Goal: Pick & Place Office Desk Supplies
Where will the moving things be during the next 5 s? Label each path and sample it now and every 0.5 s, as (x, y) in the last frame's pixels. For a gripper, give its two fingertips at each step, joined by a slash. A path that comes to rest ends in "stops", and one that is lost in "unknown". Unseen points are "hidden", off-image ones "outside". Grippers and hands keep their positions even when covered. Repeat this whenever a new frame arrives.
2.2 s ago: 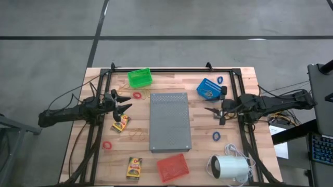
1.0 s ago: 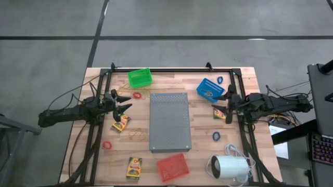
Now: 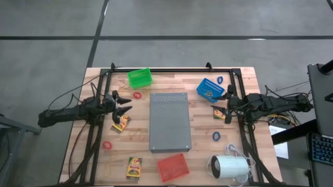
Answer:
robot's left gripper: (132, 101)/(132, 107) (131, 99)/(132, 105) (127, 91)/(130, 96) (129, 87)/(134, 91) (118, 87)/(124, 89) (115, 88)/(122, 90) (119, 89)/(125, 91) (119, 92)/(125, 93) (120, 92)/(126, 93) (120, 91)/(126, 92) (120, 93)/(125, 95)

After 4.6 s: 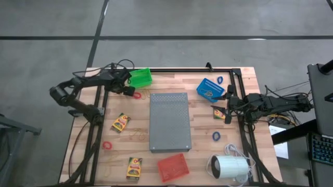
yellow rubber band: hidden (124, 89) (124, 89) (124, 89) (124, 88) hidden hidden (137, 84) (146, 82) (156, 83) (166, 87)
robot's left gripper: (120, 91)/(125, 93) (120, 93)/(125, 95) (121, 94)/(124, 95) (123, 95)/(124, 95) (124, 96)/(124, 96) (125, 91)/(125, 91) (128, 87)/(128, 87) (136, 82)/(136, 82) (145, 77)/(145, 77) (156, 80)/(156, 80) (166, 84)/(166, 84)

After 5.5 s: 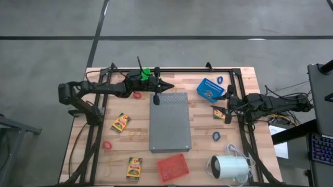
robot's right gripper: (210, 106)/(211, 99) (210, 106)/(211, 99) (210, 105)/(211, 98) (204, 101)/(205, 94) (187, 93)/(189, 88) (179, 94)/(181, 90) (173, 97)/(174, 93) (171, 96)/(172, 92) (175, 94)/(176, 91) (175, 92)/(177, 89) (175, 92)/(175, 91)

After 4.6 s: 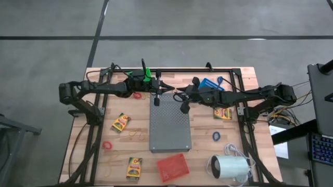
yellow rubber band: (175, 92) (175, 92) (175, 92) (181, 88) (187, 84) (191, 81) hidden hidden hidden hidden hidden
robot's right gripper: (175, 92)/(176, 89) (175, 91)/(175, 91) (176, 90)/(176, 90) (176, 90)/(176, 90) (177, 88)/(177, 88) (197, 78)/(197, 78) (213, 80)/(213, 80) (211, 87)/(211, 87) (213, 91)/(213, 91) (213, 95)/(213, 95) (213, 95)/(213, 95)

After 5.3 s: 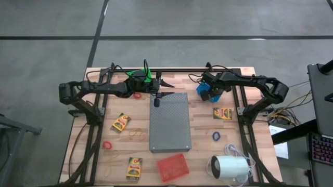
robot's left gripper: (175, 88)/(174, 93) (175, 88)/(174, 93) (175, 88)/(174, 93) (174, 89)/(174, 94) (164, 89)/(164, 94) (141, 84)/(143, 88) (138, 87)/(140, 91) (140, 87)/(143, 89) (143, 89)/(145, 92) stops
robot's right gripper: (212, 95)/(213, 95) (210, 95)/(214, 94) (209, 96)/(213, 95) (198, 83)/(201, 81) (202, 78)/(205, 75) (204, 83)/(207, 80) stops

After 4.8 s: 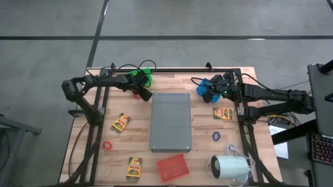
yellow rubber band: hidden hidden hidden hidden hidden hidden (150, 80) (154, 78) (155, 77) stops
robot's left gripper: (142, 91)/(145, 93) (142, 93)/(145, 95) (142, 93)/(145, 95) (144, 94)/(144, 94) (144, 92)/(144, 92) (143, 87)/(143, 87) (144, 75)/(144, 75) (154, 70)/(154, 70) (155, 68)/(155, 68) stops
robot's right gripper: (204, 84)/(207, 81) (204, 84)/(207, 81) (204, 84)/(207, 81) (204, 84)/(207, 81) (205, 84)/(207, 81) (204, 84)/(207, 81) (205, 84)/(207, 82) (204, 84)/(207, 82) (191, 86)/(192, 83) (180, 89)/(181, 87) (175, 87)/(175, 84)

